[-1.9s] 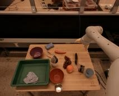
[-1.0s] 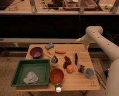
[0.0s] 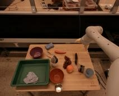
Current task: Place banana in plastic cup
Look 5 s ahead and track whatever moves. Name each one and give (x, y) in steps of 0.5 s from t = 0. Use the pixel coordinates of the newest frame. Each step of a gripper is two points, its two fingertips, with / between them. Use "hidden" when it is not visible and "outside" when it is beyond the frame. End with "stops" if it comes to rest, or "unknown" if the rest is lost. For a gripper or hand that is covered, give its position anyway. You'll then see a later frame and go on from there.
robot's right gripper: (84, 50)/(75, 43) (84, 50)/(75, 43) (80, 46)/(69, 41) (70, 45)/(59, 44) (66, 46)/(56, 50) (64, 46)/(55, 50) (53, 46)/(44, 52) (47, 50)/(41, 54) (50, 50)/(45, 54) (51, 53)/(45, 56) (51, 53)/(46, 57)

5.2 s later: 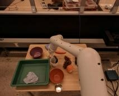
yellow banana: (49, 55) (49, 55) (50, 54) (56, 52) (65, 50) (71, 56) (74, 60) (77, 63) (78, 62) (84, 63) (90, 65)
robot's right gripper: (51, 54)/(46, 57) (49, 56)/(47, 57) (48, 53)/(48, 53) (55, 46)/(54, 46) (66, 45)/(65, 45) (70, 49)/(70, 49) (75, 56)/(75, 56) (76, 56)/(75, 56) (76, 56)/(76, 56) (84, 56)/(84, 56) (90, 59)/(89, 59)

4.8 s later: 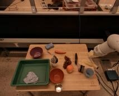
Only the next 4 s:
yellow banana: (89, 64) (91, 67) (95, 69) (95, 71) (95, 71) stops
robot's right gripper: (89, 57)/(88, 57) (90, 60)/(89, 60) (93, 61)/(93, 61) (94, 63)/(93, 63) (93, 64)/(92, 64) (94, 65)/(93, 65) (94, 65)/(94, 65) (96, 66)/(90, 65) (97, 66)/(89, 65)

